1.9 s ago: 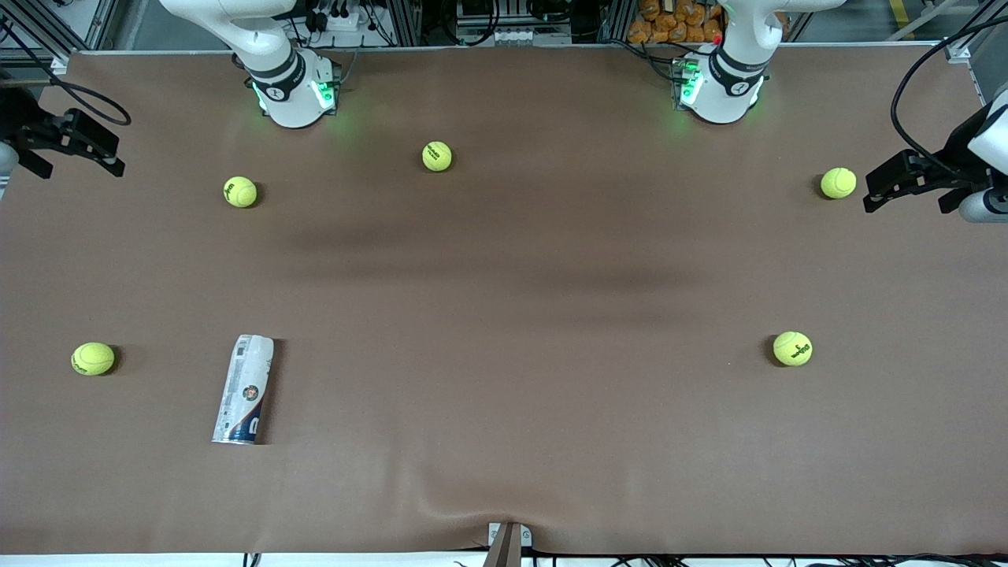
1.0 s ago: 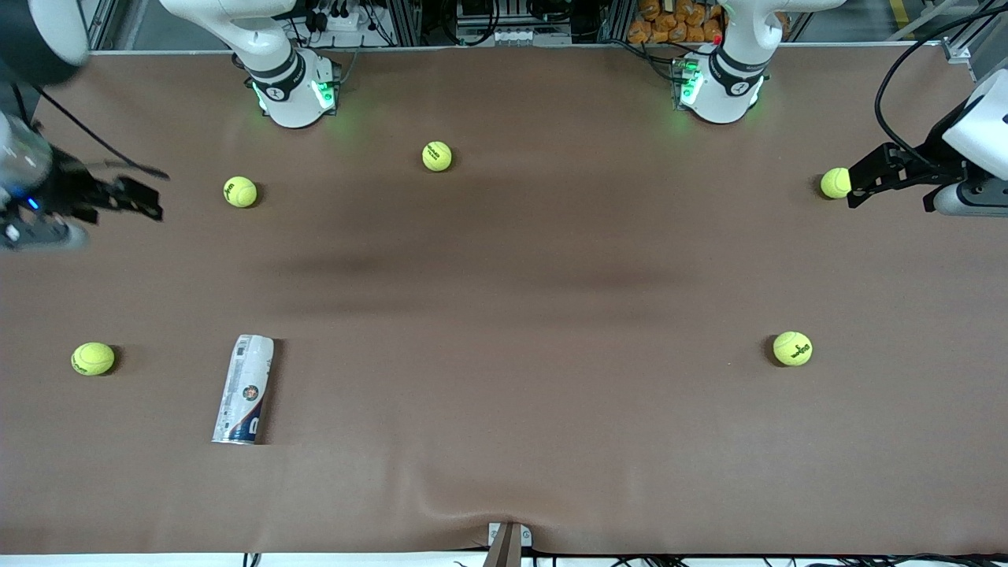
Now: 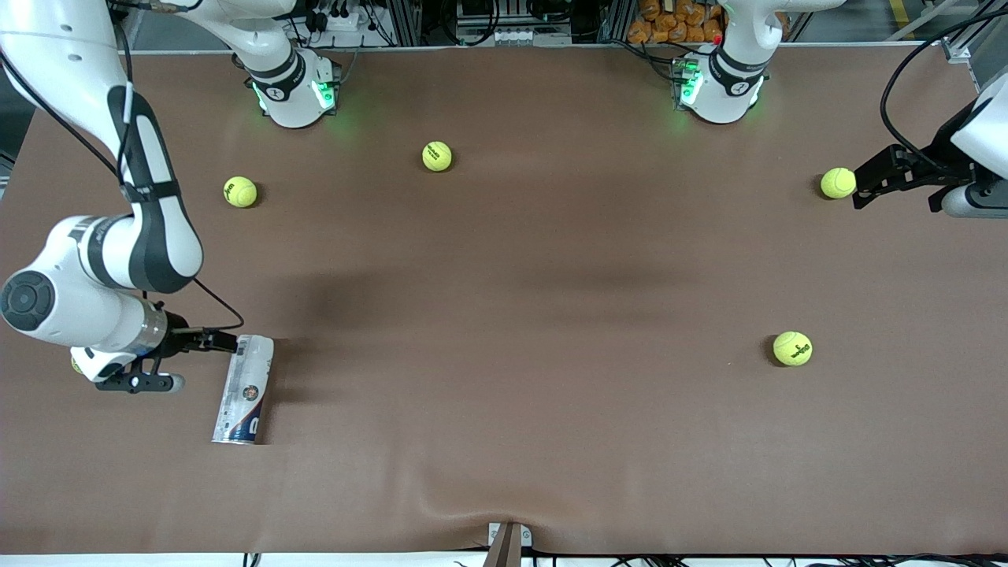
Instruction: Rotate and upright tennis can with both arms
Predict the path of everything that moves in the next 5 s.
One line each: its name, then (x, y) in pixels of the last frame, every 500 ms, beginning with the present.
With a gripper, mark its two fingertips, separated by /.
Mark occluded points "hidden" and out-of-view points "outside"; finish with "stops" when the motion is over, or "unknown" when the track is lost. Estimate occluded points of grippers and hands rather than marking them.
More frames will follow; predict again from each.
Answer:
white and blue tennis ball can: (244, 389) (244, 389) (237, 388) (244, 390) (333, 362) (441, 326) (516, 296) (520, 296) (519, 305) stops
robot's left gripper: (858, 204)/(928, 206) (862, 205)/(932, 206) (865, 205)/(935, 206) (871, 207)/(941, 207) (872, 209)/(942, 209) (872, 211)/(942, 210) (875, 214)/(944, 213) (877, 219)/(944, 217) (854, 223)/(919, 224) (839, 219)/(900, 227) (757, 254)/(798, 265)
robot's right gripper: (187, 348)/(231, 349) (199, 370)/(242, 370) (211, 381)/(252, 382) (226, 385)/(262, 384) (286, 401)/(314, 392) (434, 362)/(452, 342) (513, 308)/(517, 286) (517, 311)/(519, 282) (529, 292)/(532, 262) (444, 278)/(474, 245) (256, 291)/(316, 276)

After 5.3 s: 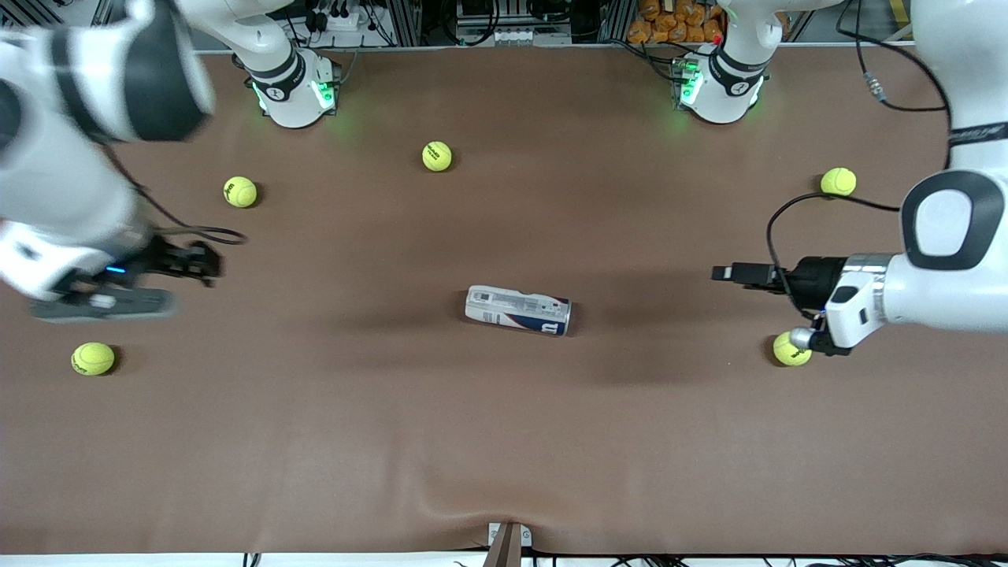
white and blue tennis ball can: (517, 310) (517, 312) (517, 313) (517, 313) (517, 313) (517, 316) (517, 319) (507, 288) (506, 256) (499, 244) (501, 237)
robot's left gripper: (715, 274)/(744, 281) (660, 296)/(674, 309) (602, 305)/(611, 316) (576, 311)/(585, 321) (558, 312)/(567, 320) (551, 314)/(554, 316) (550, 321)/(551, 321) (528, 283)/(529, 284) (514, 249)/(516, 250) (498, 235)/(501, 235) (490, 225)/(493, 224)
robot's right gripper: (136, 284)/(206, 281) (42, 253)/(109, 258) (8, 205)/(77, 208) (22, 151)/(92, 152) (33, 150)/(103, 149) (33, 150)/(102, 149) (31, 152)/(101, 151) (32, 155)/(101, 154) stops

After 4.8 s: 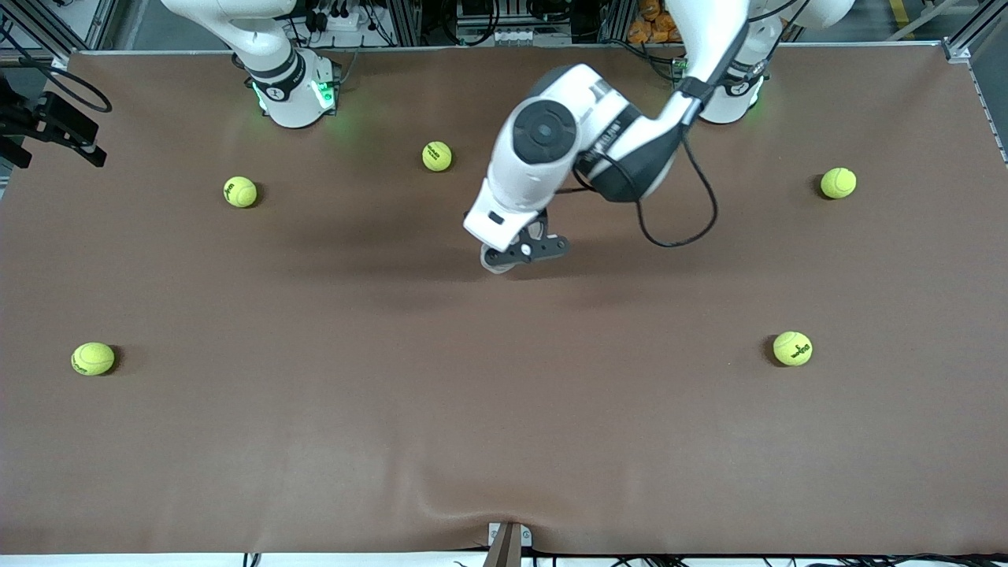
robot's left gripper: (495, 230)/(498, 230) (487, 222)/(489, 222) (487, 225)/(489, 224) (483, 233)/(486, 232) (483, 233)/(485, 232) (473, 236)/(495, 229) (460, 235)/(499, 224) (491, 260)/(539, 240) (568, 287)/(620, 267) (645, 313)/(699, 296) (727, 303)/(787, 296)
robot's right gripper: (31, 162)/(101, 161) (31, 162)/(101, 161) (38, 163)/(108, 160) (43, 167)/(114, 160) (45, 171)/(115, 163) (46, 175)/(116, 167) stops

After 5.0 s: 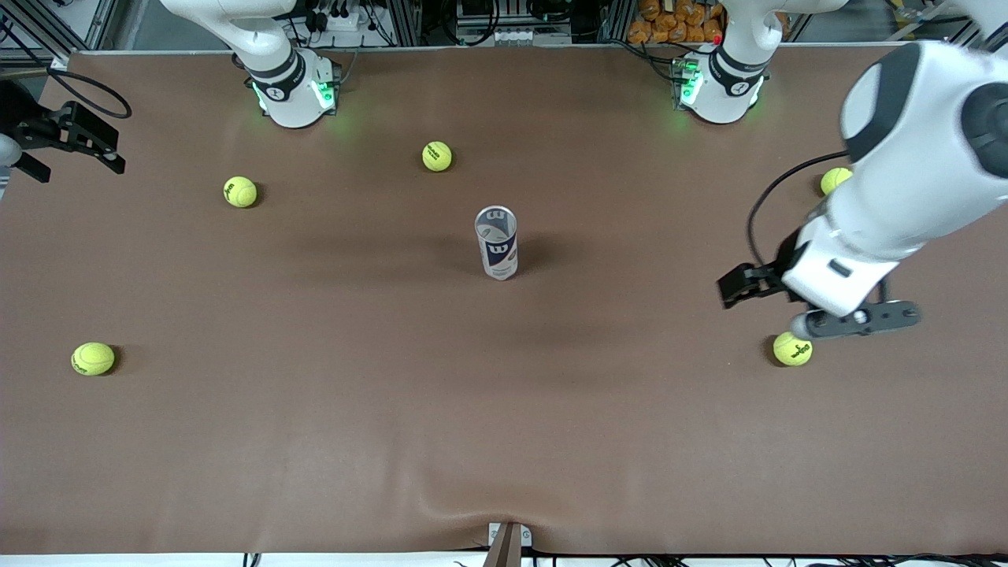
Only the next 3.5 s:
robot's left gripper: (730, 302)/(790, 295) (819, 259)/(887, 258) (862, 210)/(934, 210) (893, 168)/(966, 167) (876, 166)/(945, 166) (874, 181)/(942, 179) (875, 192)/(942, 189) (872, 196)/(938, 193)
robot's right gripper: (51, 176)/(120, 168) (50, 176)/(119, 168) (51, 176)/(120, 168) (56, 176)/(124, 168) (60, 174)/(127, 166) stops

